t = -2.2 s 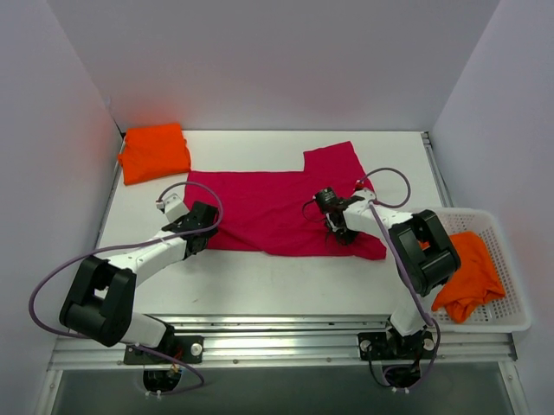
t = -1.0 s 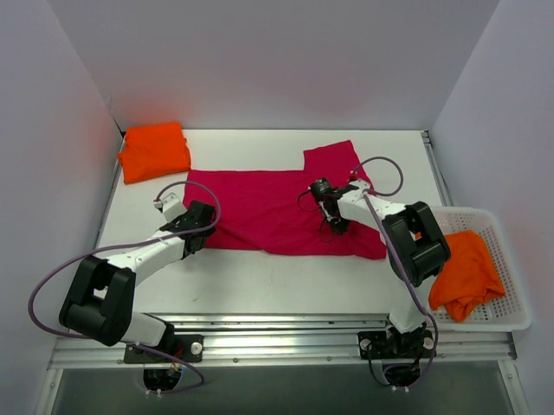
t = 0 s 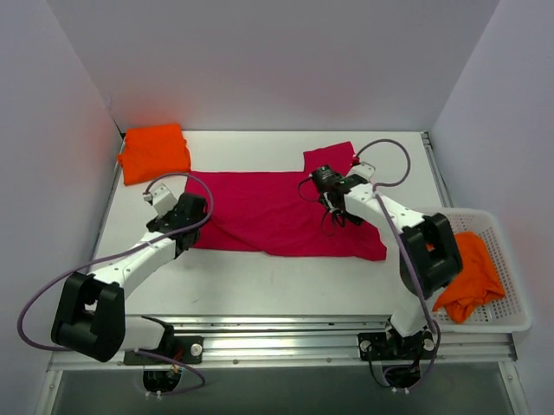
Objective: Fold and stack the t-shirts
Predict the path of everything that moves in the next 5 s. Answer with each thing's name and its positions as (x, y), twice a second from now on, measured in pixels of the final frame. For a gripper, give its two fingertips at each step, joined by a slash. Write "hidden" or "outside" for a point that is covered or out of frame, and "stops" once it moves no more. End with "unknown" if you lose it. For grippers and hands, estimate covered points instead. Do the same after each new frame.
left gripper: (205, 221)/(194, 240) (219, 217)/(208, 232) (217, 207)/(206, 221) (215, 196)/(204, 210) (213, 213)/(198, 229) (213, 236)/(196, 252) (211, 238)/(198, 250) (205, 242)/(201, 246) (204, 240)/(196, 249) (211, 226)/(192, 245) (214, 172)/(193, 145)
right gripper: (336, 219)/(357, 223) (342, 220)/(360, 224) (347, 218)/(364, 223) (351, 216)/(369, 222) (347, 227)/(367, 238) (339, 237)/(362, 256) (343, 236)/(365, 255) (363, 238)/(368, 243) (366, 231)/(378, 244) (366, 215)/(391, 245) (350, 152)/(374, 171)

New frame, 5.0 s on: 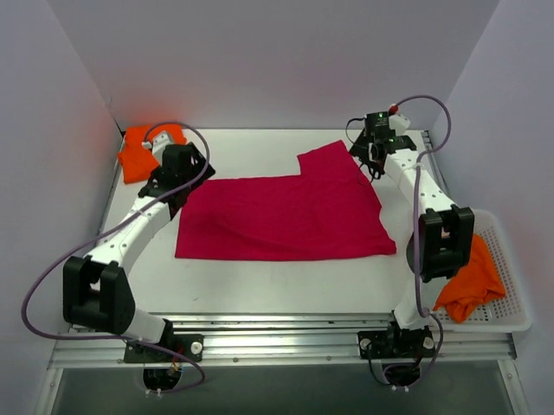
crimson t-shirt: (289, 214) (289, 214) (289, 214) (289, 214) (289, 214) (289, 214) (289, 214) (289, 214) (289, 213) (288, 218) (289, 226)
left gripper: (214, 172)/(193, 145) (208, 161)/(190, 132) (211, 164)/(192, 134) (210, 163)/(192, 135) (204, 170)/(182, 161) (197, 177)/(175, 193) (195, 181)/(190, 185) (196, 181)/(191, 185) (193, 179)/(190, 182) (190, 192)/(186, 195) (189, 201)/(179, 196)
right gripper: (351, 152)/(374, 171) (343, 146)/(369, 158) (340, 145)/(366, 156) (327, 146)/(347, 155) (340, 147)/(345, 152) (341, 148)/(346, 152) (343, 149)/(347, 153) (344, 151)/(349, 156) (338, 147)/(343, 151) (353, 166)/(357, 170) (359, 184)/(372, 193)

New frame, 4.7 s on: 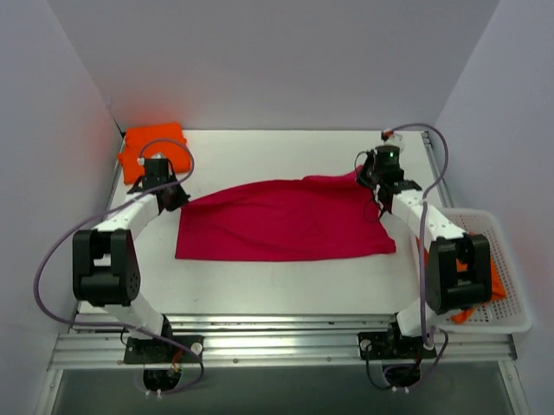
crimson t-shirt: (288, 220) (289, 229) stops
left gripper: (189, 199)/(185, 203) (189, 202)/(176, 192) (222, 182)/(204, 158) (280, 176)/(263, 145) (297, 182)/(281, 150) (299, 184)/(283, 152) (299, 186)/(283, 154) (299, 188)/(283, 156) (297, 187)/(280, 156) (294, 186)/(276, 155) (292, 185)/(273, 154)
right gripper: (358, 177)/(363, 182) (359, 188)/(377, 199) (339, 189)/(364, 203) (322, 195)/(347, 208) (323, 204)/(338, 213) (325, 209)/(331, 214) (328, 214)/(333, 218) (319, 221)/(337, 229) (308, 209)/(332, 219) (308, 202)/(323, 209) (314, 206)/(319, 211)

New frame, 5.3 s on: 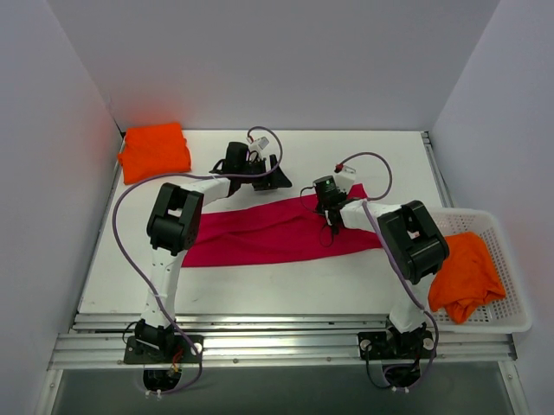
crimson t-shirt: (287, 231) (285, 236) (283, 241) (283, 241) (283, 241) (282, 238) (271, 222) (264, 215) stops
left gripper: (292, 186)/(273, 155) (292, 186)/(273, 155) (292, 186)/(273, 156) (291, 187)/(272, 156) (290, 186)/(271, 156) (288, 187)/(269, 157) (279, 184)/(259, 154) (262, 172)/(242, 145) (249, 162)/(230, 135) (240, 173)/(221, 146) (232, 174)/(213, 147)
right gripper: (318, 207)/(322, 212) (309, 224)/(313, 228) (300, 240)/(304, 244) (300, 243)/(306, 247) (315, 232)/(321, 237) (328, 219)/(333, 222) (307, 172)/(318, 178) (293, 141)/(314, 152) (298, 176)/(319, 187) (248, 262)/(272, 266) (225, 267)/(249, 271)

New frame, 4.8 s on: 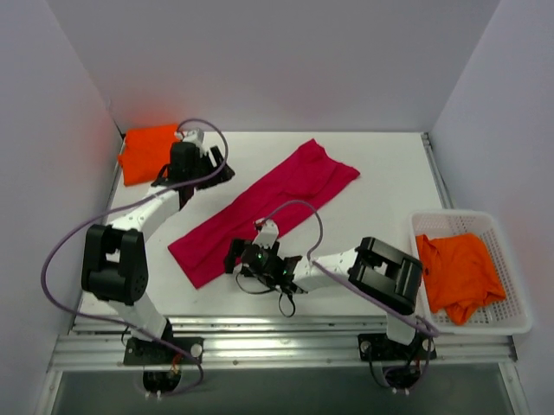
crimson t-shirt: (264, 212) (264, 212) (268, 212) (293, 226) (293, 226) (293, 226) (295, 229) (281, 220) (274, 214) stops
left gripper: (234, 174)/(216, 147) (227, 175)/(208, 148) (226, 176)/(206, 148) (235, 170)/(214, 144) (275, 159)/(257, 131) (297, 166)/(283, 138) (293, 173)/(290, 168) (266, 168)/(263, 164) (249, 167)/(241, 156) (242, 170)/(224, 145) (250, 249)/(239, 217)
right gripper: (228, 271)/(252, 274) (221, 259)/(243, 265) (241, 258)/(249, 262) (289, 268)/(312, 275) (297, 240)/(321, 249) (313, 230)/(337, 240) (318, 229)/(343, 239) (315, 229)/(339, 239) (311, 232)/(335, 242) (306, 239)/(330, 248) (293, 281)/(317, 286)

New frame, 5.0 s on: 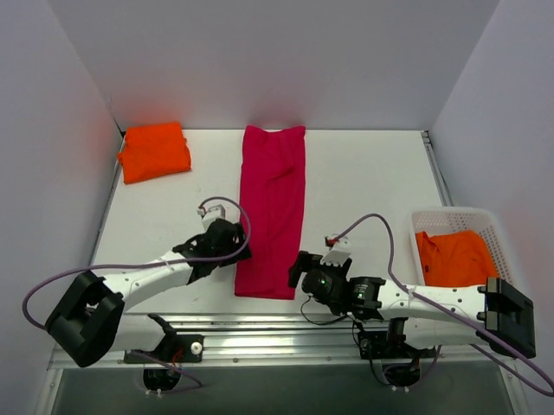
crimson t-shirt: (272, 213) (272, 213) (272, 213) (272, 213) (274, 207) (275, 194) (276, 187) (276, 185) (276, 183) (277, 185) (279, 189)
left gripper: (251, 256)/(241, 224) (247, 284)/(233, 252) (244, 284)/(229, 254) (240, 289)/(235, 276) (244, 276)/(243, 271) (251, 242)/(250, 237) (254, 221)/(249, 212) (255, 216)/(245, 197) (255, 210)/(240, 183) (256, 221)/(244, 201) (257, 227)/(252, 218)
right gripper: (292, 284)/(316, 290) (286, 294)/(308, 298) (285, 291)/(298, 297) (288, 291)/(295, 295) (294, 273)/(298, 277) (299, 239)/(303, 242) (302, 221)/(310, 226) (304, 219)/(320, 227) (307, 217)/(329, 227) (303, 229)/(321, 236) (307, 230)/(316, 236)

